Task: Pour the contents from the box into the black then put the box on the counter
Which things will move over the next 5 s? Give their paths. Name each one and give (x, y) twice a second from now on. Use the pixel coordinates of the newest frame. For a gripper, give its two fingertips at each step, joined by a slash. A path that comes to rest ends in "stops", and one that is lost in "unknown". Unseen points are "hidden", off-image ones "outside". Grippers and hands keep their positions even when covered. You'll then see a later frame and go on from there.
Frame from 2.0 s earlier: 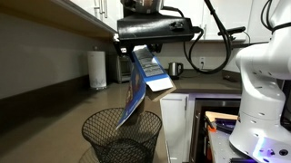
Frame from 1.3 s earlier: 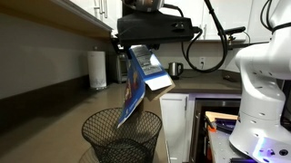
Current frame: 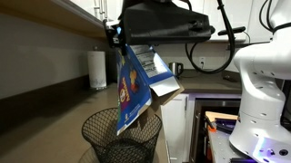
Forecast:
blue Annie's snack box: (143, 85) (140, 86) (144, 85) (141, 83) (138, 81) (136, 82) stops
gripper: (135, 52)/(122, 52) (133, 51)/(121, 51) (136, 48)/(123, 48) (136, 46)/(124, 46) (133, 46)/(122, 45) (132, 47)/(122, 48) (132, 48)/(122, 48) (132, 48)/(122, 48) (132, 48)/(122, 48) (132, 48)/(122, 48) (131, 50)/(123, 50)

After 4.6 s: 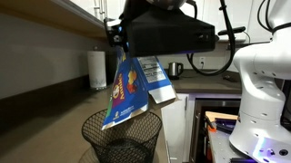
blue Annie's snack box: (136, 83) (136, 84) (136, 85) (137, 87) (136, 89) (140, 85) (141, 85) (141, 86) (142, 88) (143, 87) (147, 85)
gripper: (132, 48)/(123, 49) (131, 50)/(123, 50) (131, 50)/(123, 50) (131, 53)/(123, 53) (131, 55)/(124, 56) (133, 51)/(127, 51) (133, 50)/(127, 51) (133, 52)/(127, 52) (133, 53)/(127, 54) (134, 52)/(127, 53) (137, 50)/(127, 51)

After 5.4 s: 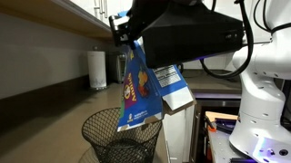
blue Annie's snack box: (149, 81) (148, 74) (145, 71) (143, 68) (136, 59) (130, 57) (126, 62) (125, 65) (120, 64) (114, 62) (110, 62)
black wire mesh basket: (122, 138) (123, 136) (129, 139) stops
blue snack packets: hidden (157, 146) (139, 143) (135, 148) stops
gripper: (139, 45)/(130, 46) (146, 37)/(127, 38) (139, 32)/(124, 33) (136, 31)/(125, 32) (134, 23)/(122, 22) (134, 30)/(120, 26) (133, 44)/(122, 39) (135, 55)/(126, 48) (133, 54)/(125, 48) (132, 58)/(124, 51) (127, 63)/(120, 57)

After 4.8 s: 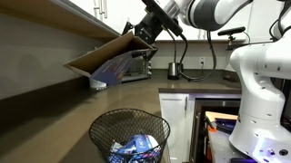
blue Annie's snack box: (111, 61) (109, 62) (112, 59) (112, 67) (112, 76) (113, 83) (117, 85) (116, 85) (113, 84) (112, 86) (110, 87)
gripper: (130, 61)/(122, 55) (125, 69)/(119, 64) (123, 69)/(117, 64) (121, 75)/(117, 71) (124, 85)/(119, 81) (130, 91)/(119, 83) (128, 93)/(118, 86) (122, 94)/(116, 90) (121, 95)/(116, 92) (123, 97)/(114, 89) (122, 97)/(113, 90)

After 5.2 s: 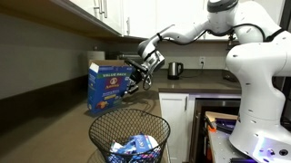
blue Annie's snack box: (108, 86) (108, 90) (105, 89) (100, 88) (98, 88) (96, 88) (95, 88) (94, 88) (93, 88) (91, 87) (89, 87)
gripper: (120, 96)/(113, 90) (120, 94)/(111, 86) (118, 91)/(109, 83) (115, 88)/(105, 79) (112, 87)/(102, 77) (110, 87)/(101, 76) (109, 86)/(100, 74) (109, 86)/(100, 74) (109, 84)/(101, 71) (108, 81)/(100, 68) (106, 80)/(99, 66)

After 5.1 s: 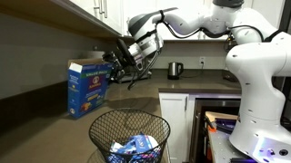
blue Annie's snack box: (88, 87) (86, 88) (85, 88) (84, 88) (82, 88) (81, 88) (80, 88) (82, 88) (78, 88) stops
gripper: (106, 80)/(98, 66) (103, 80)/(95, 65) (104, 76)/(97, 62) (104, 74)/(98, 60) (103, 72)/(97, 58) (103, 72)/(97, 58) (104, 76)/(97, 62) (109, 78)/(100, 64) (111, 70)/(102, 56) (113, 73)/(103, 58) (124, 84)/(110, 71)

